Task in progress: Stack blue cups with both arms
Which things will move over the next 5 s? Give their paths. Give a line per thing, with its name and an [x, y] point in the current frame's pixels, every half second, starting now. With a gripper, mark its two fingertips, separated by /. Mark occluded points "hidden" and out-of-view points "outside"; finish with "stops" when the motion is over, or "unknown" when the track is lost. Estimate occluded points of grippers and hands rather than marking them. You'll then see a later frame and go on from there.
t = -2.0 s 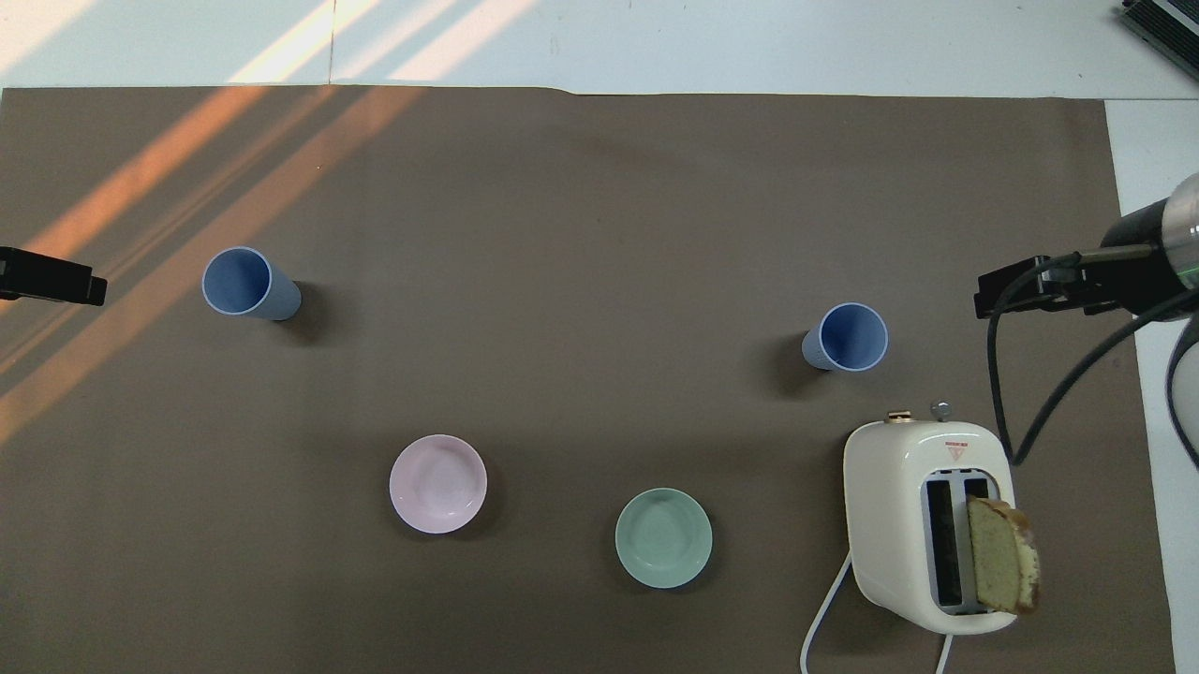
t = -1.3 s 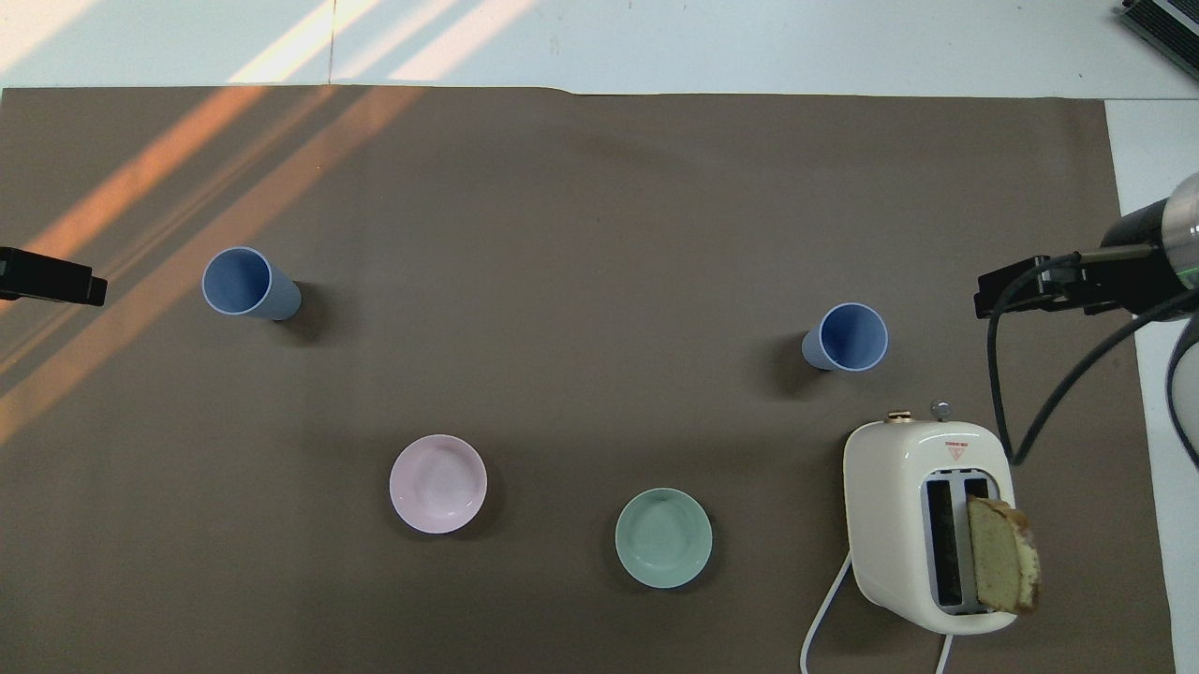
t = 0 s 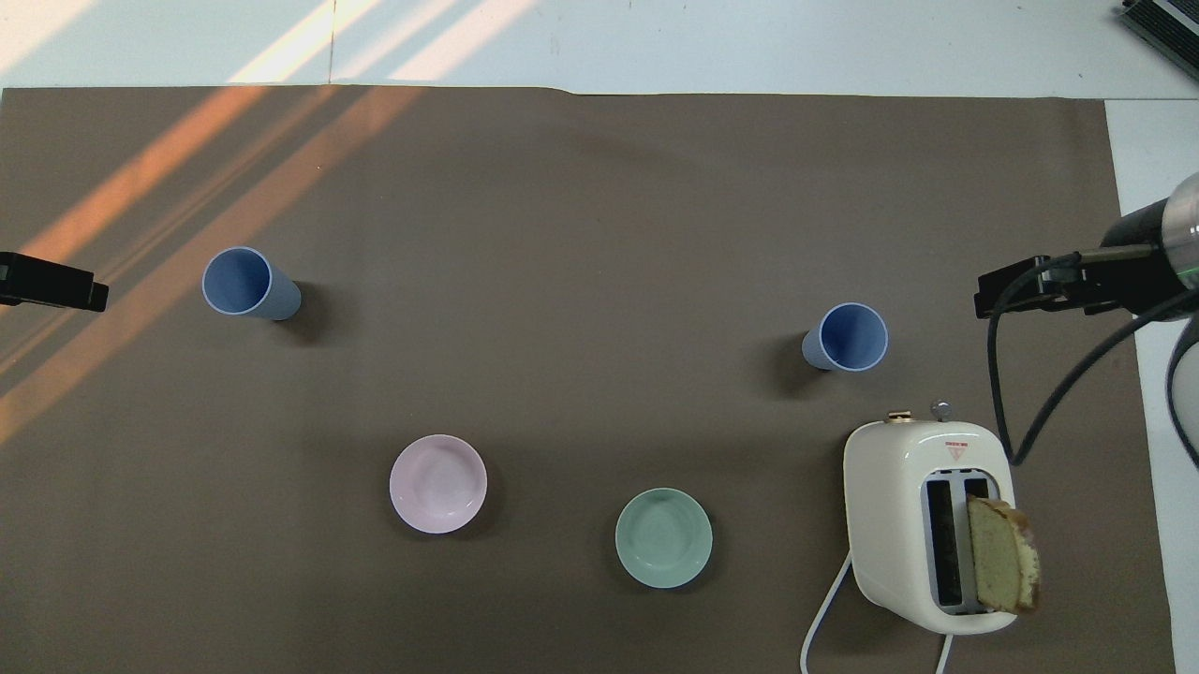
robot's left gripper: [93, 296]/outside [91, 296]/outside [91, 300]/outside [91, 300]/outside [91, 301]/outside [91, 302]/outside [93, 305]/outside [93, 305]/outside [92, 299]/outside [108, 265]/[8, 254] [161, 264]/[75, 252]

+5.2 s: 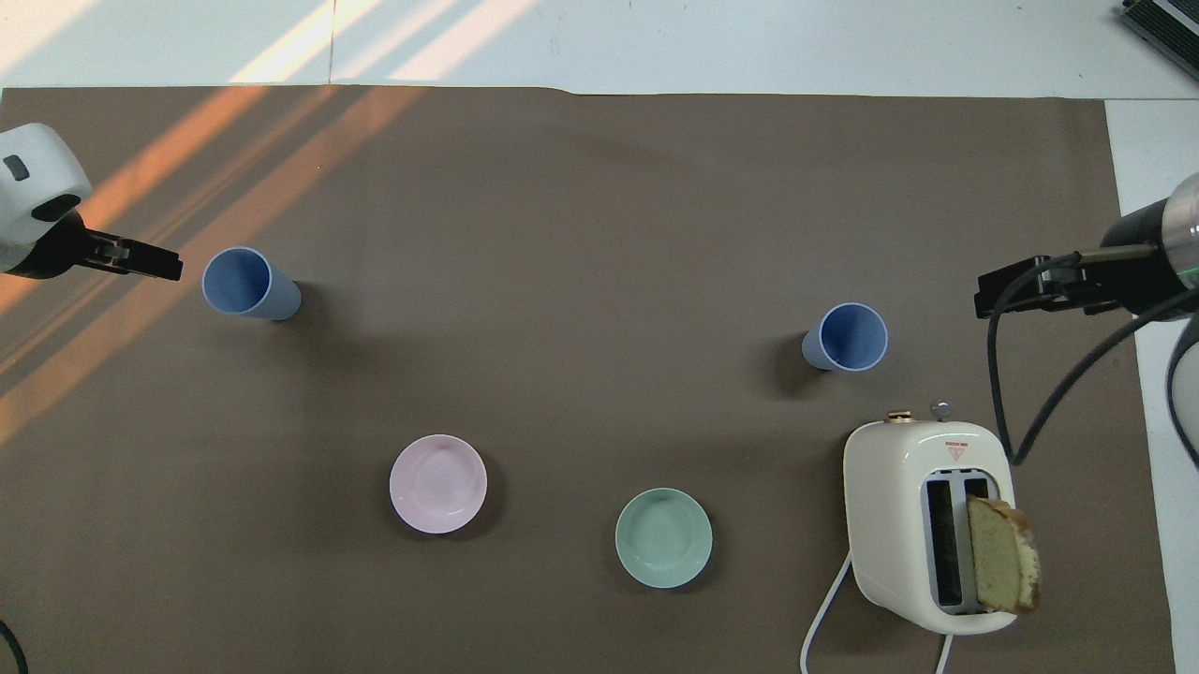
blue cup: [249, 285] [249, 285] [249, 285] [262, 276] [397, 298] [531, 351] [578, 377] stops
robot's left gripper: [169, 268]/[89, 254] [226, 276]/[170, 269] [226, 283]/[217, 282] [236, 273]/[233, 273] [382, 287]/[379, 286] [526, 357]/[523, 357] [564, 369]/[526, 368] [506, 322]/[434, 322] [293, 277]/[211, 267] [154, 254]/[57, 238] [150, 250]/[54, 235]
robot's right gripper: [1084, 302]/[983, 306] [1083, 302]/[983, 306] [1083, 302]/[983, 306] [1083, 302]/[983, 306] [1084, 302]/[983, 306] [1084, 302]/[983, 306] [1084, 302]/[983, 306] [1084, 302]/[983, 306] [1076, 296]/[976, 301] [981, 312]/[902, 315] [922, 328]/[854, 329]

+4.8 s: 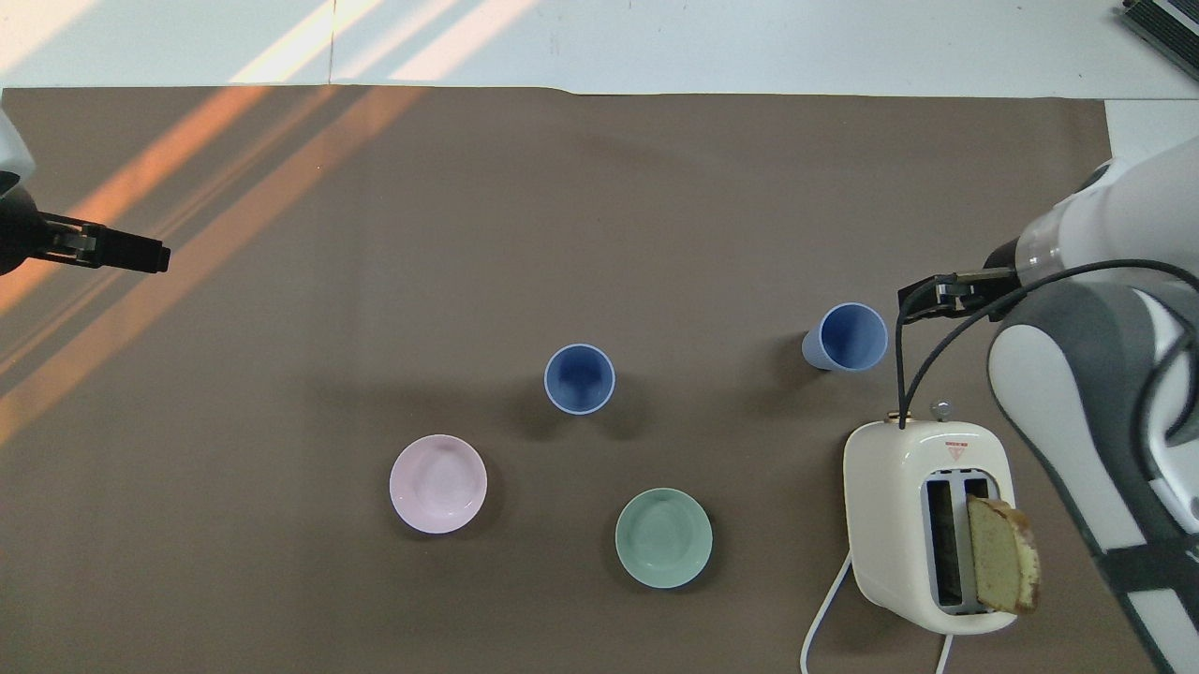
blue cup: [847, 339] [847, 339] [847, 339] [847, 326] [766, 310] [601, 333] [581, 339] [579, 356] [576, 362] [579, 377] [579, 378]
robot's left gripper: [156, 251]/[60, 235] [146, 251]/[50, 237] [148, 250]/[51, 238] [149, 250]/[54, 238] [150, 252]/[55, 239] [154, 266]/[60, 253] [142, 289]/[45, 277] stops
robot's right gripper: [935, 318]/[864, 320] [916, 337]/[852, 339] [881, 339]/[867, 340] [879, 310]/[876, 310] [759, 299]/[755, 299] [618, 343]/[614, 343] [618, 349]/[614, 349] [619, 363]/[615, 363] [623, 365]/[604, 363] [686, 355]/[604, 344] [938, 335]/[835, 323]

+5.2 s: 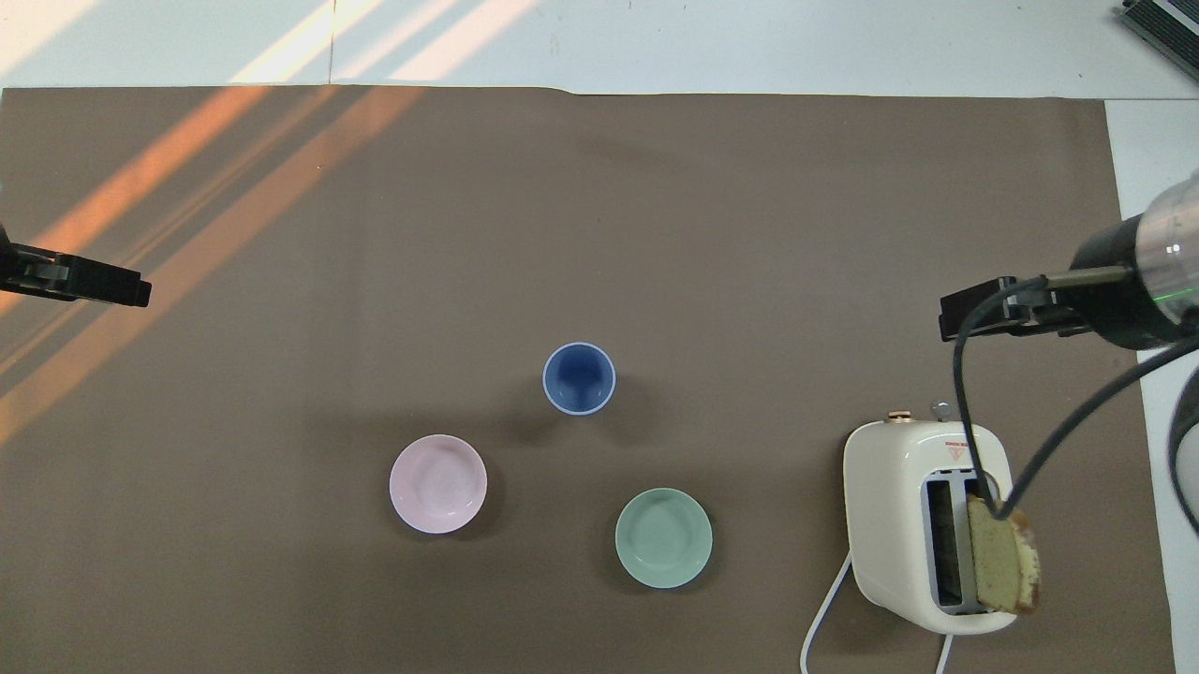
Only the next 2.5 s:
robot's right gripper: [1048, 326]/[941, 329] [1114, 313]/[1008, 319] [1088, 314]/[987, 319] stops

